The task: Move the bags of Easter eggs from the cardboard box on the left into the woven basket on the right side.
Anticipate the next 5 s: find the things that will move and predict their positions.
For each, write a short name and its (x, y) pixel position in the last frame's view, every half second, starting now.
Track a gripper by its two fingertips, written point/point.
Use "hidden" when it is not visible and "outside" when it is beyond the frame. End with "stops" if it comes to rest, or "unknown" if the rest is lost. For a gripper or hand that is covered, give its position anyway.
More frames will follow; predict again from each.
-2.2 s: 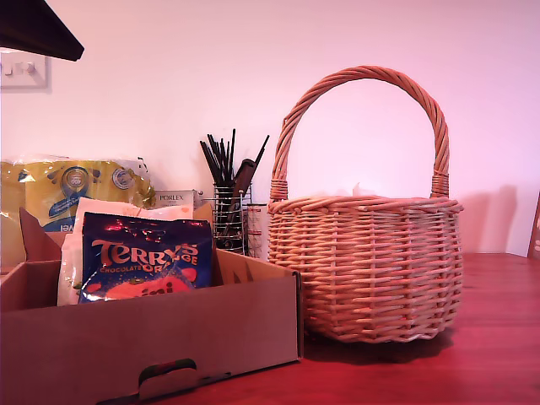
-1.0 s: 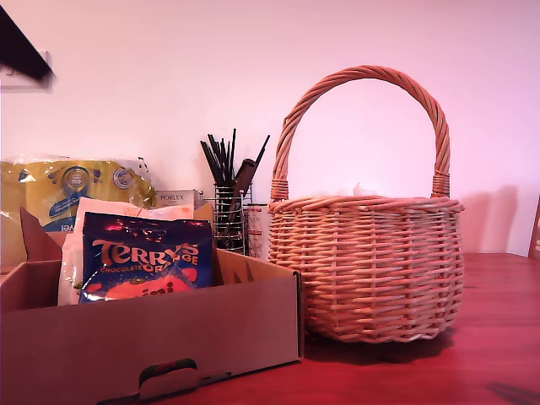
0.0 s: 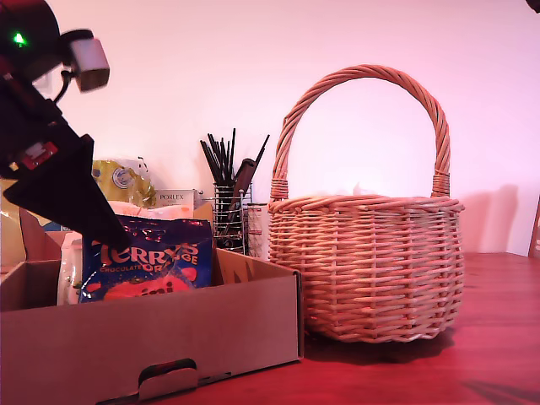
blue Terry's chocolate bag: (145, 285) (147, 280) (149, 283) (157, 275) (190, 205) (271, 128) (377, 66) (367, 142) (353, 187) (339, 232) (333, 250)
left gripper: (127, 247)/(118, 241) (143, 251)/(111, 247) (150, 287)/(129, 279) (157, 302)/(146, 292) (185, 225)/(178, 218) (266, 143)/(259, 139) (374, 84)/(365, 83) (361, 174)/(353, 170) (363, 130)/(349, 128) (365, 87)/(346, 87) (311, 53)/(297, 57)

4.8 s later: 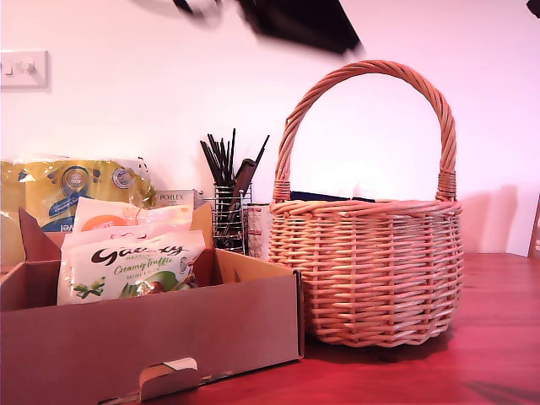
white Galaxy mini eggs bag: (133, 289) (133, 289) (133, 289) (133, 289) (134, 287) (139, 280) (149, 269) (159, 257) (194, 148) (348, 72) (354, 150)
left gripper: (359, 46)/(342, 51) (240, 64)/(229, 65) (122, 173)/(114, 175) (116, 226)/(96, 224) (115, 266)/(93, 261) (138, 258)/(105, 258) (158, 272)/(132, 269) (177, 286)/(160, 279) (214, 165)/(202, 166) (375, 89)/(362, 94) (382, 173)/(370, 176)
right gripper: (535, 16)/(530, 7) (536, 18)/(531, 8) outside (509, 8)/(504, 1) (505, 19)/(496, 6) stops

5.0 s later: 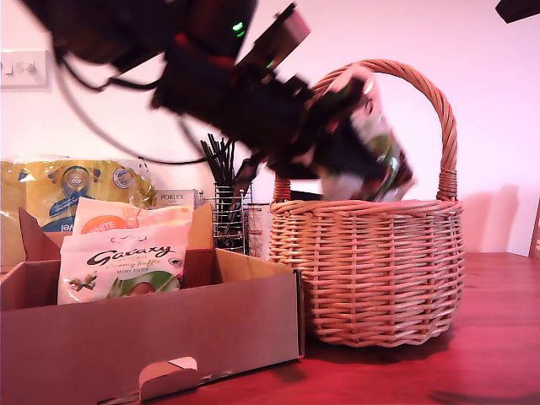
white Galaxy mini eggs bag: (354, 150) (365, 174) (398, 209) stops
white Galaxy mini eggs bag: (123, 280) (123, 280) (123, 280) (123, 280) (123, 280) (123, 280) (122, 282) (122, 293) (138, 304) (144, 319) (144, 327)
left gripper: (382, 173)/(370, 176) (396, 153)/(354, 171) (381, 139)/(350, 155) (311, 117)/(298, 120) (188, 157)/(180, 156) (104, 194)/(99, 192) (111, 245)/(103, 241) (109, 276)/(88, 268) (133, 264)/(92, 263) (149, 277)/(116, 272) (147, 311)/(123, 298)
right gripper: (506, 22)/(498, 9) (506, 22)/(498, 9) (507, 23)/(499, 10) (506, 22)/(498, 9) (502, 17)/(494, 5) (492, 17)/(485, 5) (464, 30)/(456, 19) stops

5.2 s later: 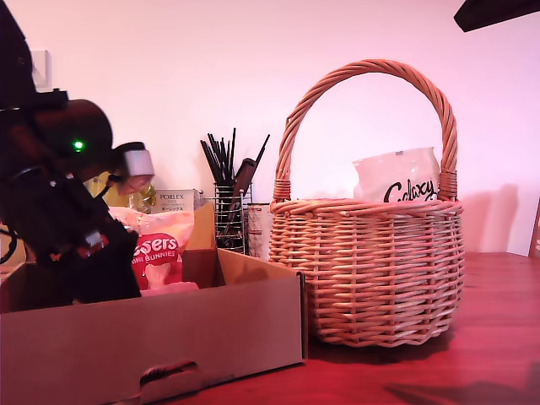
white Galaxy mini eggs bag: (143, 329) (163, 321) (181, 292) (201, 243) (219, 184) (253, 129) (312, 135) (337, 171) (332, 194) (321, 212) (319, 215)
red Maltesers mini bunnies bag: (130, 270) (143, 272) (148, 273) stops
cardboard box: (150, 314) (159, 318) (163, 321) stops
left gripper: (144, 326)/(125, 310) (165, 309)/(150, 308) (179, 267)/(168, 269) (205, 199)/(192, 204) (221, 130)/(208, 138) (250, 71)/(239, 80) (318, 86)/(308, 91) (355, 124)/(340, 124) (343, 117)/(328, 116) (314, 88)/(302, 87) (211, 107)/(202, 108)
right gripper: (464, 30)/(456, 19) (463, 30)/(456, 18) (463, 30)/(456, 18) (463, 30)/(456, 18) (459, 26)/(451, 14) (454, 23)/(446, 11) (456, 26)/(448, 14) (458, 31)/(450, 19) (459, 33)/(451, 21) (459, 33)/(451, 21) (462, 37)/(454, 25)

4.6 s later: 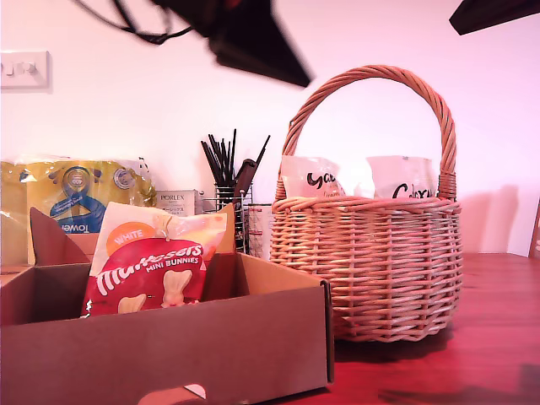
red Maltesers mini bunnies bag: (148, 273) (148, 273) (148, 273) (148, 273) (158, 272) (179, 276) (181, 293) (182, 304) (181, 282) (240, 161) (320, 133)
left gripper: (308, 83)/(297, 81) (187, 113)/(178, 114) (142, 165)/(133, 164) (147, 230)/(137, 226) (170, 258)/(144, 250) (188, 277)/(164, 265) (190, 305)/(171, 289) (189, 325)/(175, 308) (194, 294)/(184, 283) (256, 166)/(247, 160) (335, 142)/(319, 137)
right gripper: (459, 33)/(451, 21) (463, 38)/(454, 26) (464, 40)/(456, 28) (464, 40)/(456, 28) (463, 39)/(455, 27) (463, 39)/(455, 27) (463, 39)/(455, 27) (463, 39)/(455, 27) (463, 39)/(455, 27) (463, 39)/(455, 27) (466, 42)/(457, 31)

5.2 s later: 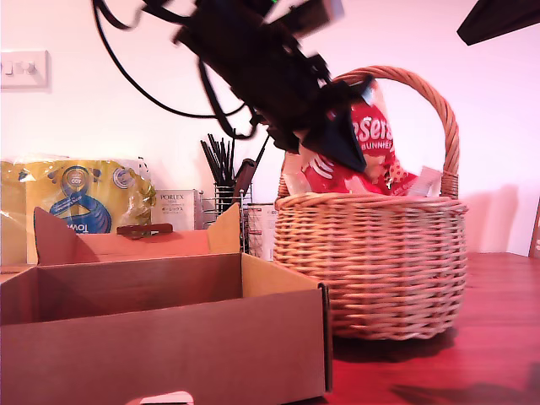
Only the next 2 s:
red Maltesers mini bunnies bag: (344, 158) (340, 159) (336, 168) (333, 169) (331, 167)
left gripper: (362, 168)/(342, 162) (353, 171)/(327, 165) (353, 149)/(311, 144) (326, 108)/(296, 107) (291, 90)/(279, 92)
right gripper: (467, 44)/(459, 33) (467, 44)/(459, 33) (467, 44)/(459, 33) (462, 45)/(454, 34) (449, 47)/(441, 36)

